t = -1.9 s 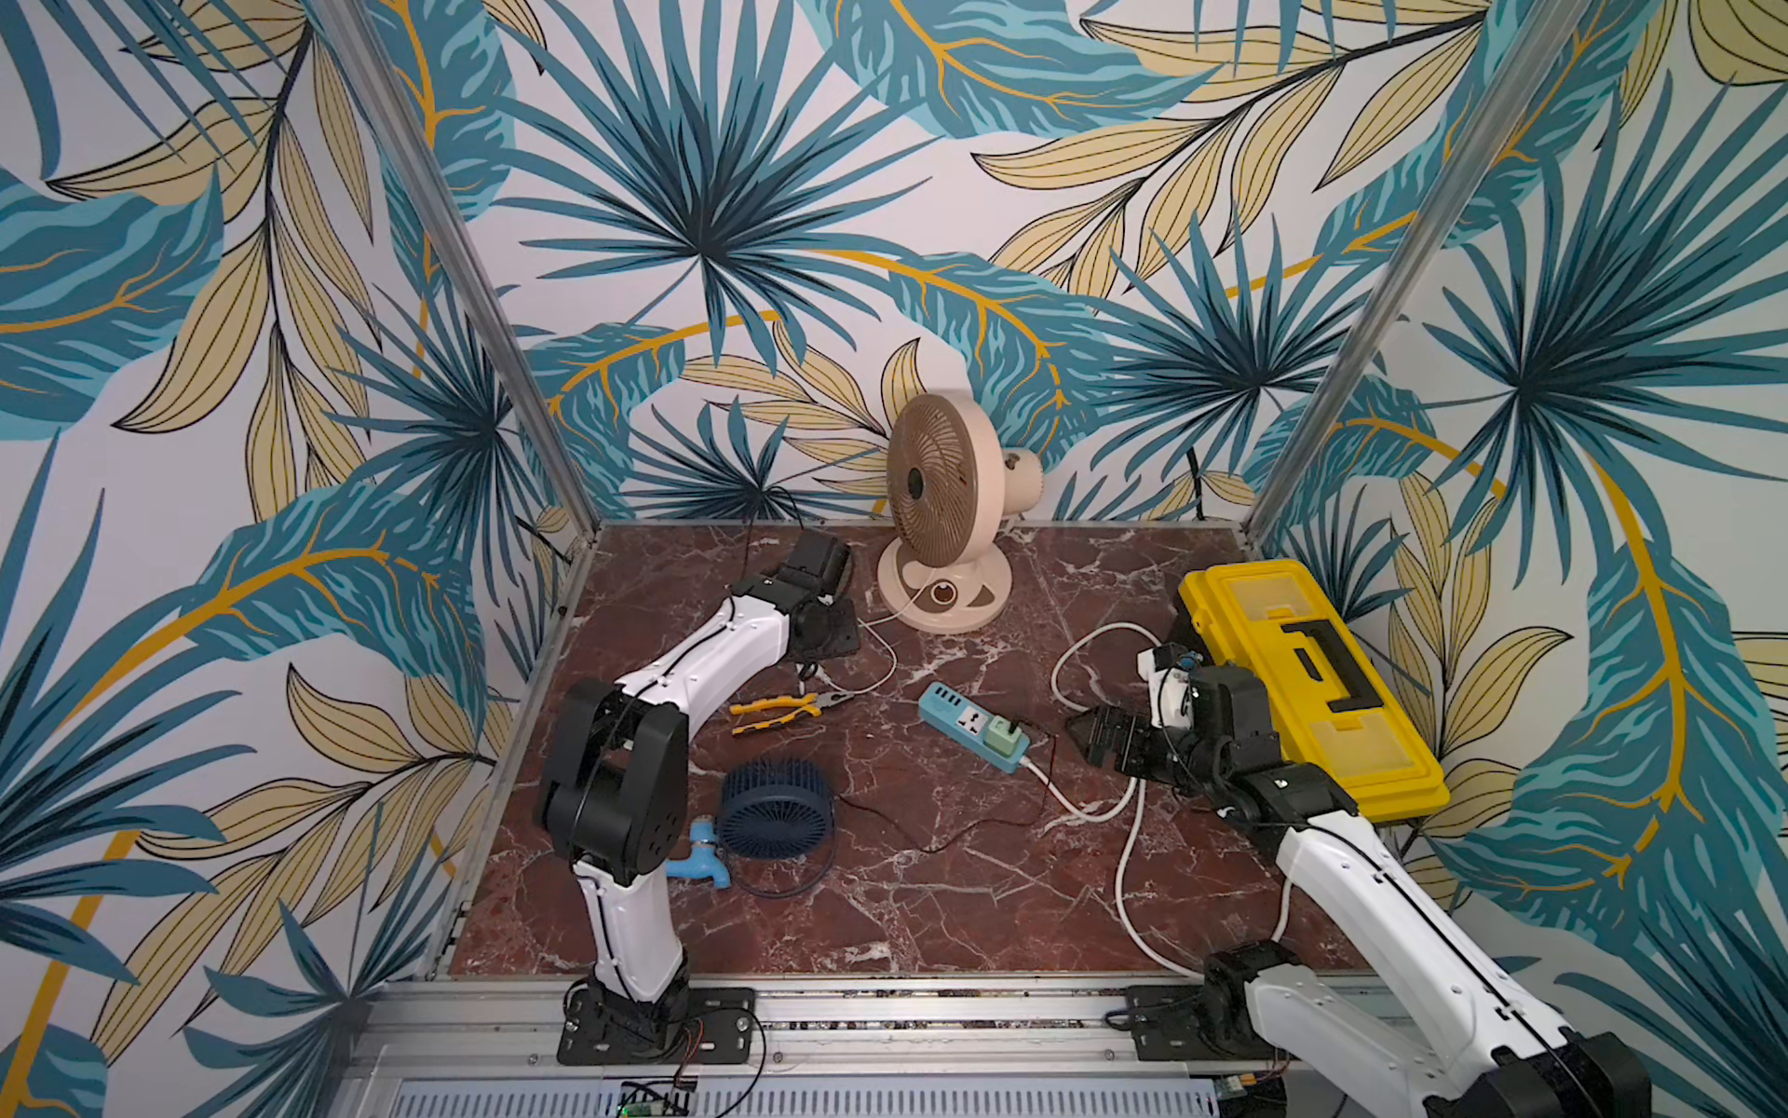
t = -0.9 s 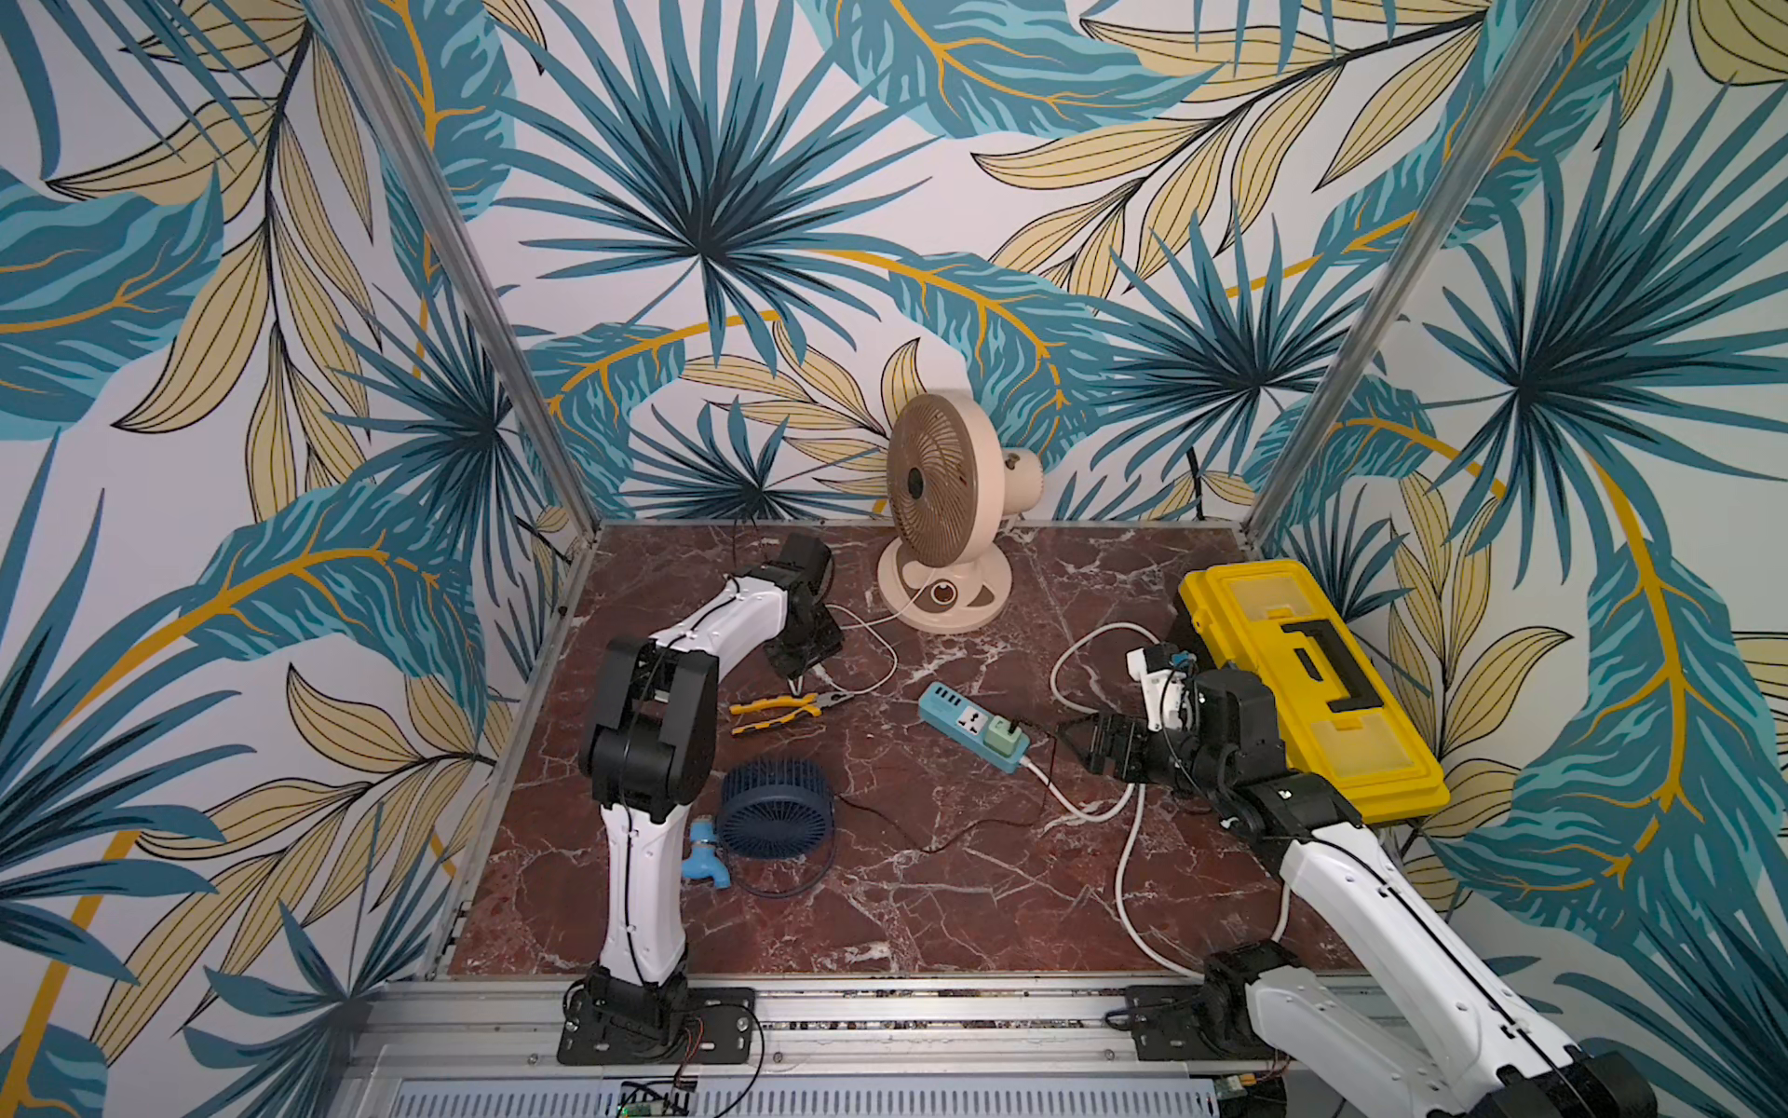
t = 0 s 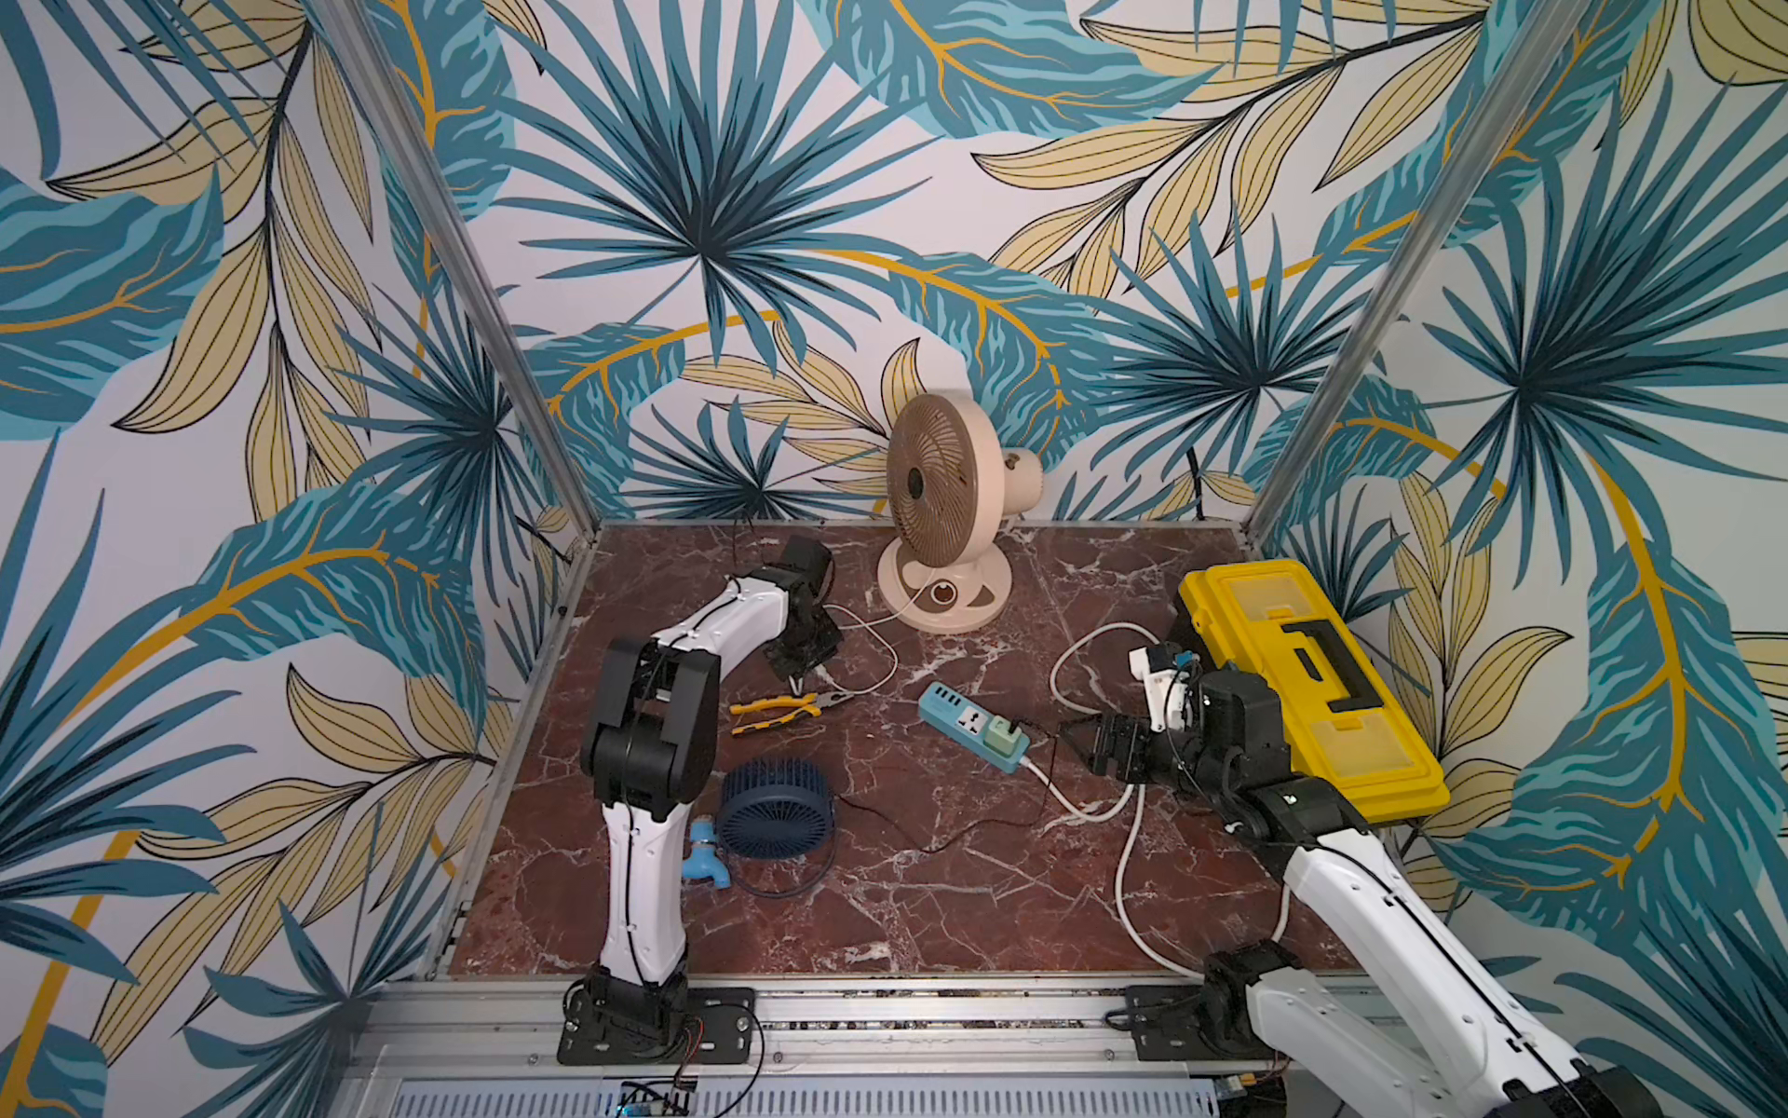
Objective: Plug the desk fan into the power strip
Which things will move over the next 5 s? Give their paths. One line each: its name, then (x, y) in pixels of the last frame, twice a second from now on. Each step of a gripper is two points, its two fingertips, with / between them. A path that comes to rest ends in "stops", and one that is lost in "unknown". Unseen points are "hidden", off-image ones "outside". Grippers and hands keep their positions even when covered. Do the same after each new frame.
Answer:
white fan plug: (805, 671) (805, 671) (810, 634) (826, 632) (838, 645) (846, 649) (849, 651) (853, 649) (878, 651) (913, 646) (904, 641)
robot's left gripper: (808, 669)/(823, 659) (812, 672)/(823, 664) (825, 625)/(836, 616) (850, 629)/(860, 618) (857, 662)/(867, 649) (857, 668)/(867, 654) (855, 665)/(865, 651) (840, 664)/(870, 622) (774, 628)/(825, 584) (823, 634)/(844, 615) (876, 627)/(882, 598)
robot's right gripper: (1060, 727)/(1103, 731) (1059, 729)/(1100, 732) (1040, 738)/(1081, 729) (957, 720)/(997, 686) (881, 684)/(920, 640) (862, 705)/(884, 671) (866, 686)/(879, 665) (865, 675)/(866, 673) (883, 688)/(884, 686) (917, 676)/(918, 675) (908, 674)/(909, 674)

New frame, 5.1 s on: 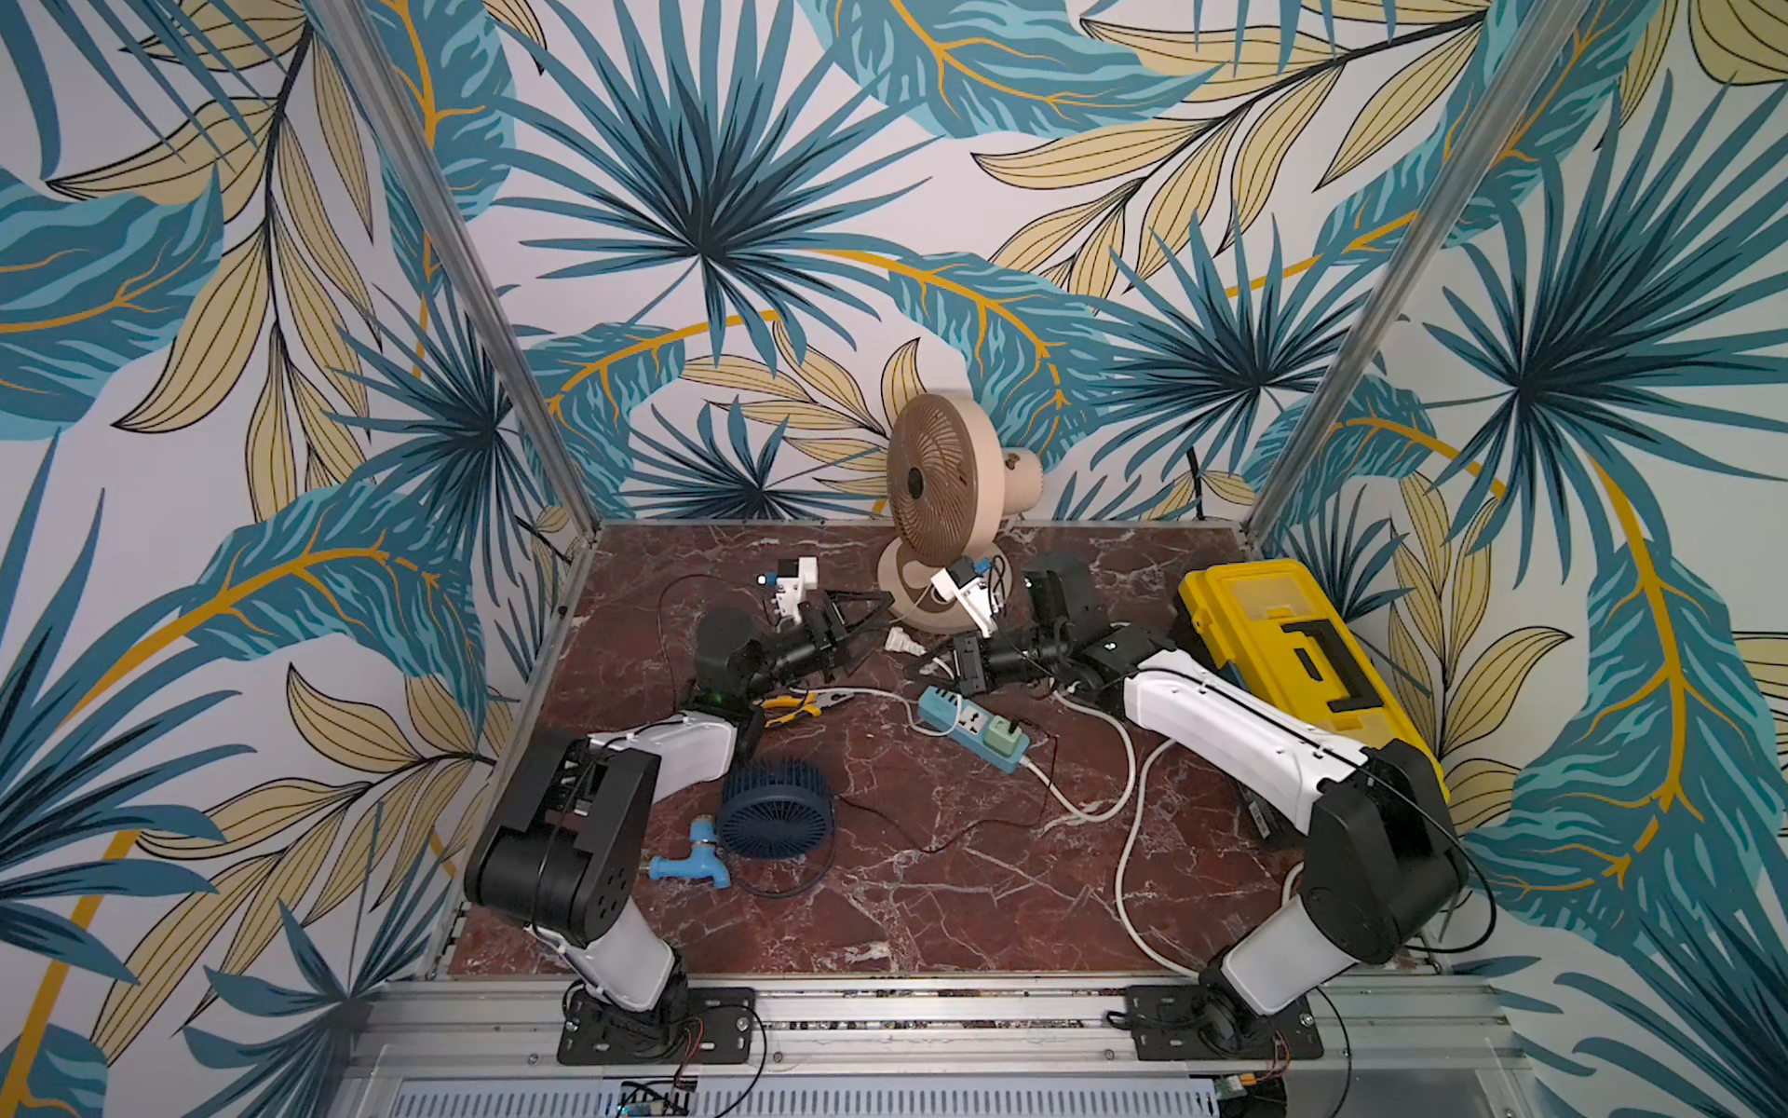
white fan plug: (902, 640) (905, 640) (919, 651) (910, 648) (908, 648) (924, 644) (959, 628) (969, 626) (985, 606) (999, 602) (1010, 604)
robot's left gripper: (889, 626)/(891, 599) (901, 627)/(900, 620) (907, 630)/(906, 627) (902, 629)/(902, 626) (902, 626)/(902, 623) (897, 663)/(899, 630) (876, 708)/(930, 706) (872, 700)/(942, 725) (892, 694)/(958, 727) (920, 698)/(982, 736) (945, 700)/(950, 703)
robot's right gripper: (905, 673)/(906, 673) (907, 672)/(908, 672) (899, 654)/(907, 658) (903, 639)/(908, 647) (894, 643)/(897, 648) (916, 645)/(920, 647) (945, 630)/(952, 634) (957, 620)/(964, 626) (974, 598)/(981, 604) (985, 588)/(992, 594) (997, 599)/(1004, 605)

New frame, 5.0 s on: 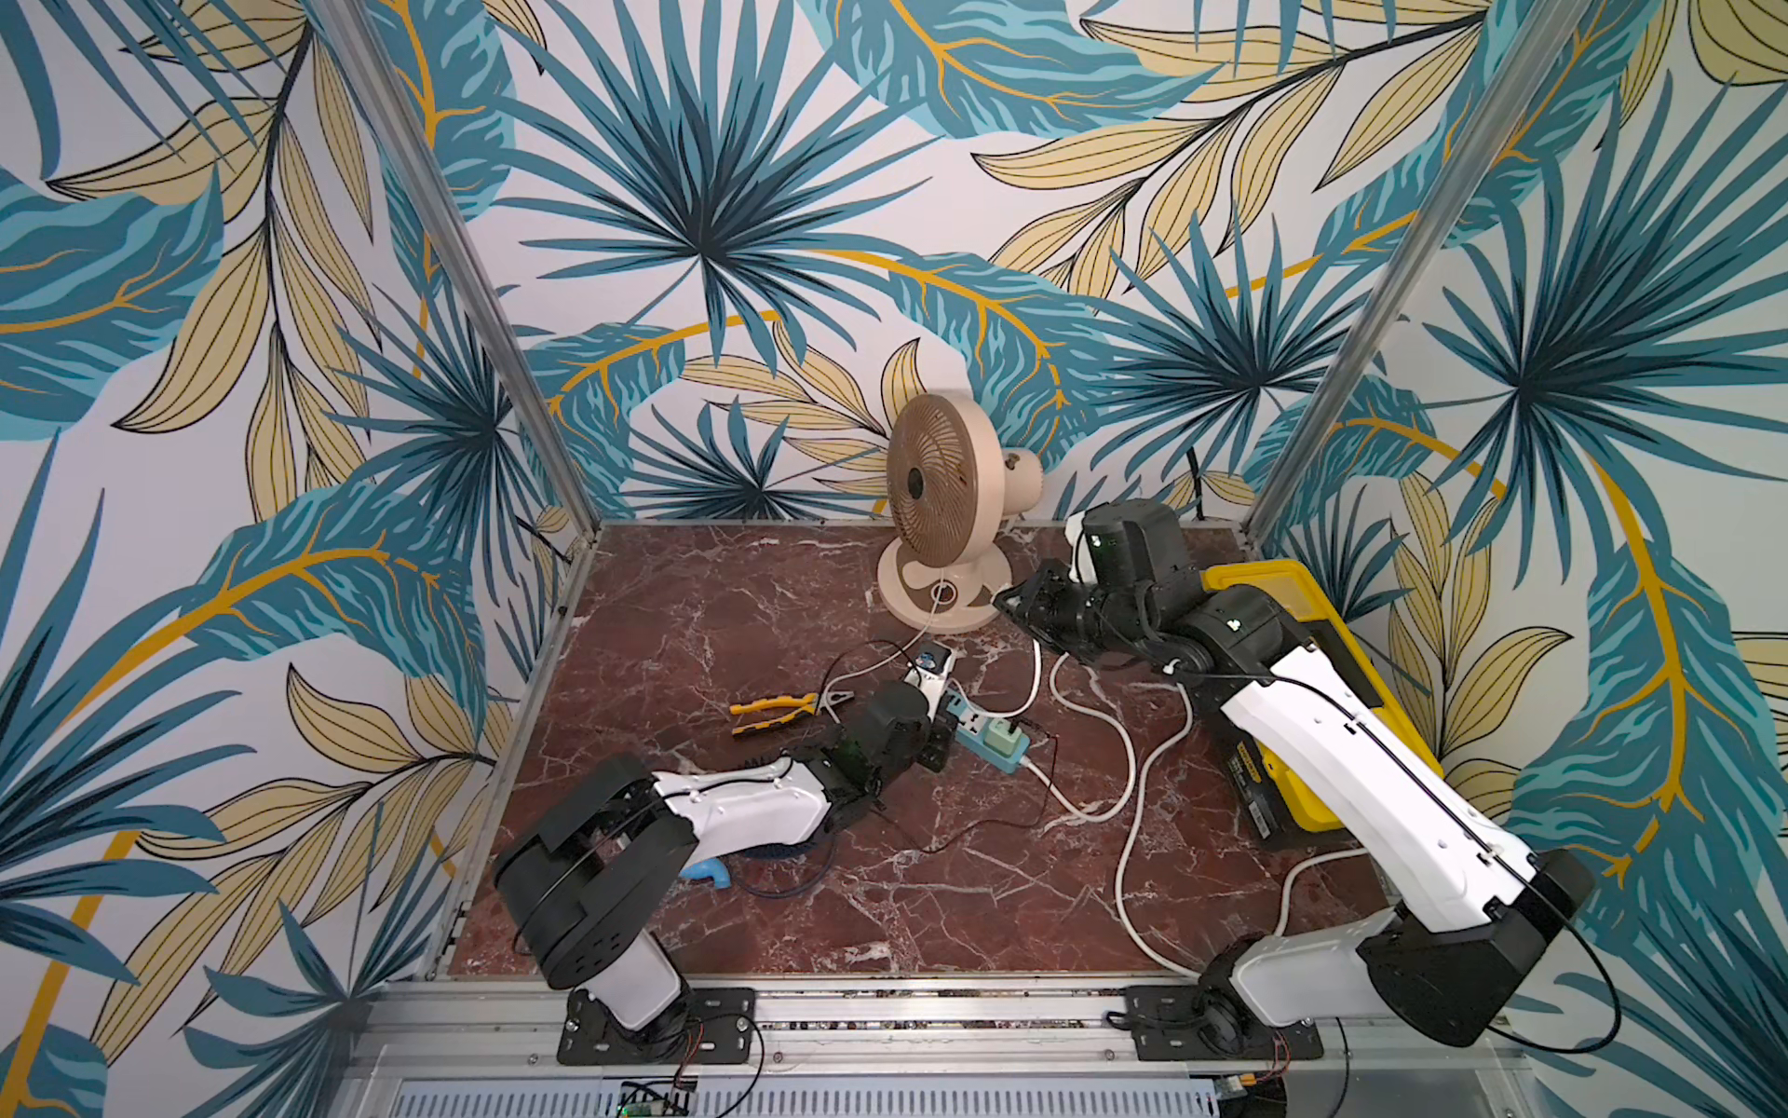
white fan plug: (1011, 604) (996, 649) (972, 707) (967, 713) (967, 713) (967, 713) (967, 713) (964, 714) (959, 719) (954, 726) (947, 733)
robot's left gripper: (945, 698)/(948, 700) (919, 679)/(922, 680) (911, 689)/(914, 690) stops
robot's right gripper: (999, 601)/(1006, 607) (975, 652)/(985, 651) (981, 728)/(988, 722) (972, 735)/(979, 729) (975, 727)/(980, 720) (976, 728)/(982, 721) (975, 727)/(980, 721) (967, 732)/(973, 725) (961, 738)/(967, 731) (957, 746)/(962, 740) (949, 755)/(955, 748)

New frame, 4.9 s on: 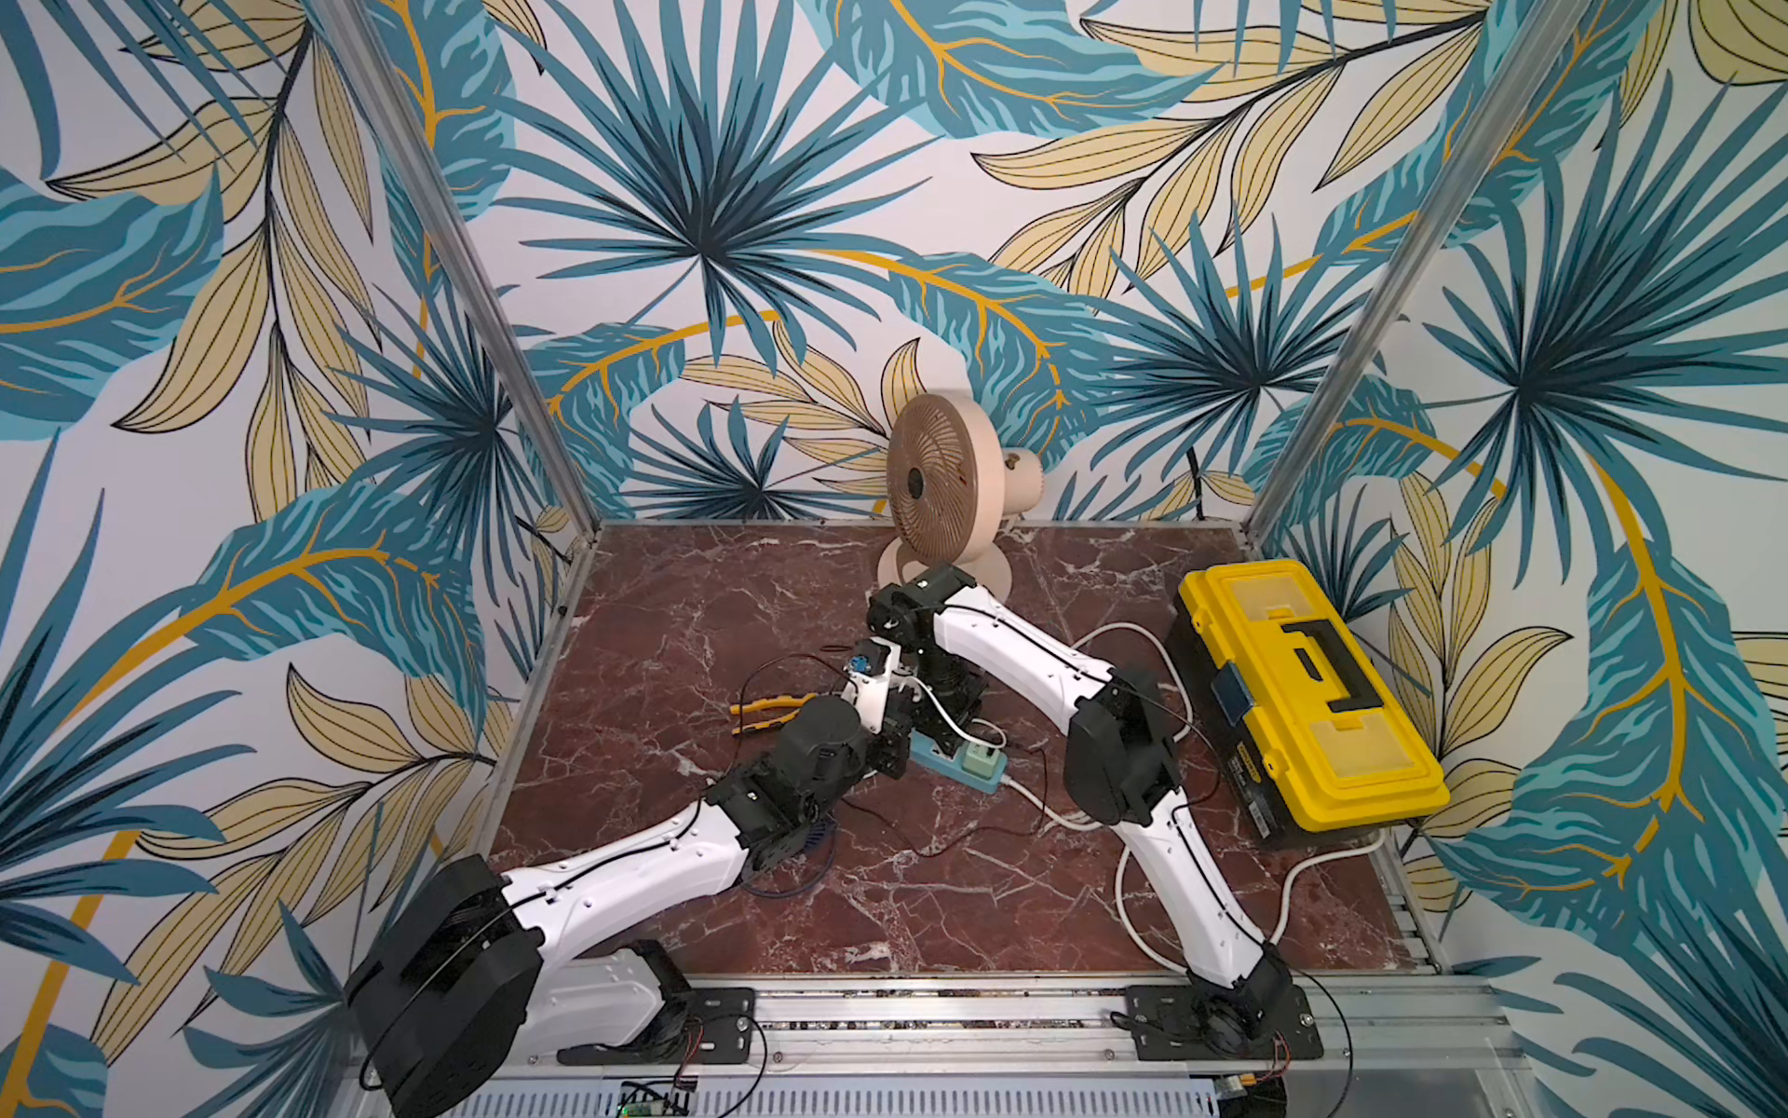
robot's right gripper: (951, 753)/(956, 746) (953, 754)/(958, 747) (947, 758)/(952, 751) (952, 753)/(957, 745) (950, 757)/(955, 750) (950, 759)/(955, 752) (970, 748)/(975, 741) (969, 747)/(984, 732) (958, 741)/(971, 729) (943, 735)/(972, 711) (974, 652)/(1040, 622)

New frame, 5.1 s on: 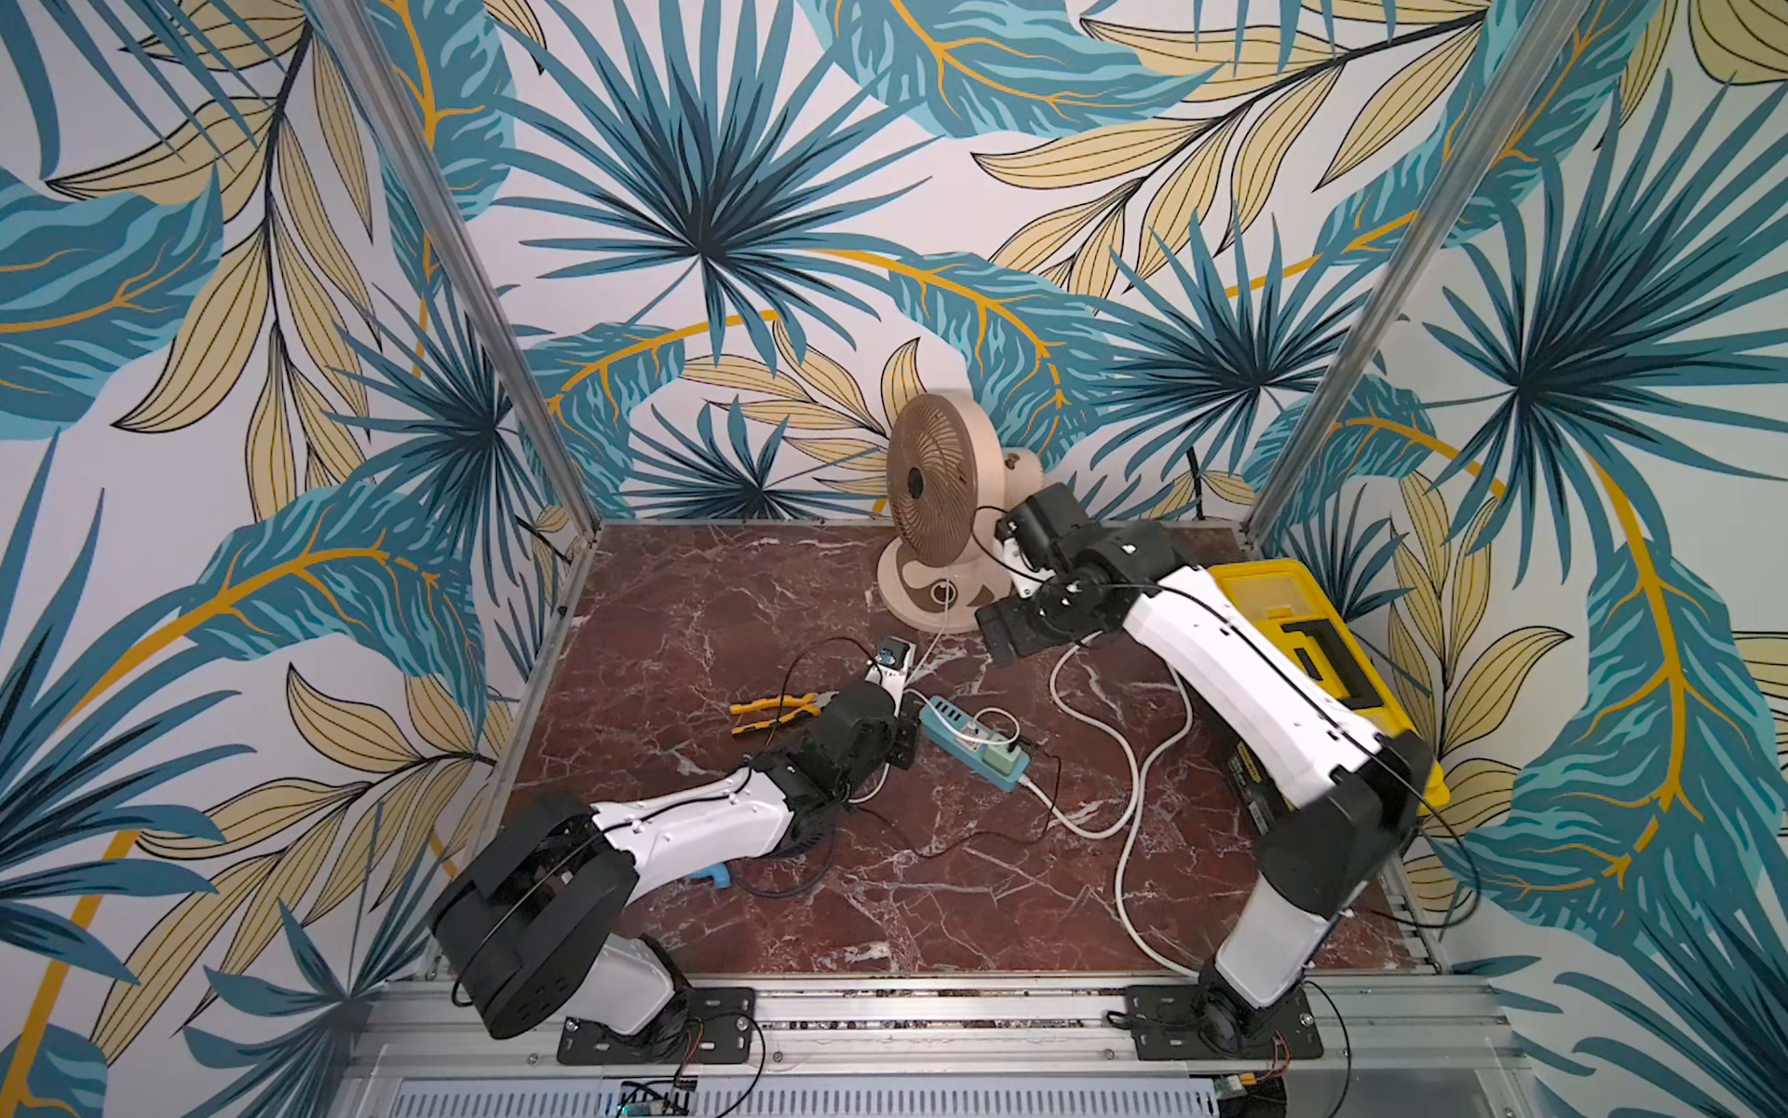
robot's left gripper: (903, 692)/(912, 695) (922, 614)/(944, 619) (847, 605)/(908, 605) (799, 617)/(848, 605) (788, 627)/(846, 614) (742, 621)/(807, 605) (653, 657)/(728, 635) (636, 682)/(714, 669) (657, 688)/(729, 679) (650, 670)/(724, 663) (663, 663)/(736, 661)
robot's right gripper: (989, 646)/(1059, 620) (1046, 678)/(1119, 666) (1053, 689)/(1125, 678) (1037, 693)/(1104, 682) (1032, 693)/(1097, 679) (1063, 675)/(1135, 658) (1109, 662)/(1192, 652) (1125, 667)/(1205, 667) (1131, 685)/(1206, 688) (1129, 674)/(1201, 678) (1115, 674)/(1185, 674)

